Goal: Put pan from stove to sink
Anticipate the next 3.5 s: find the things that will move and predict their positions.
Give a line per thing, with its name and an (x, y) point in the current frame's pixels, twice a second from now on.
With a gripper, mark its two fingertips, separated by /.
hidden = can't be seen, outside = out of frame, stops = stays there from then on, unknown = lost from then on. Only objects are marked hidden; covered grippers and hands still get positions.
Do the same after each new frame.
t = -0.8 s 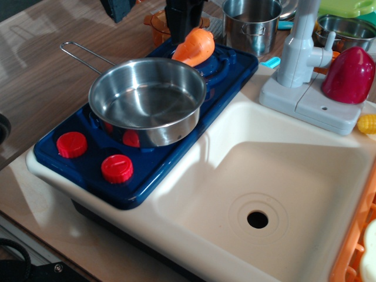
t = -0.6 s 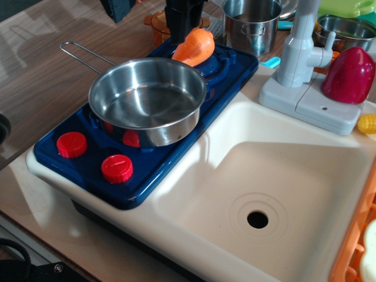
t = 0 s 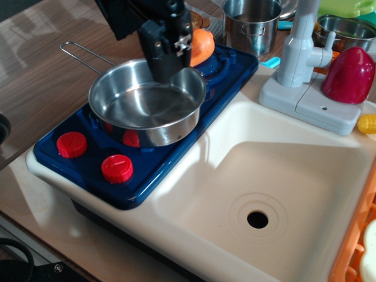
steel pan with wire handle: (145, 101) (145, 101) (145, 101) (145, 101) (133, 102) (127, 101) (154, 90) (206, 111)
black robot gripper: (120, 39)/(164, 81) (119, 66)/(145, 108) (128, 95)/(150, 136) (129, 116)/(149, 155) (129, 128)/(143, 153) (138, 136)/(146, 148) (178, 132)/(184, 143) (239, 159)/(246, 173)

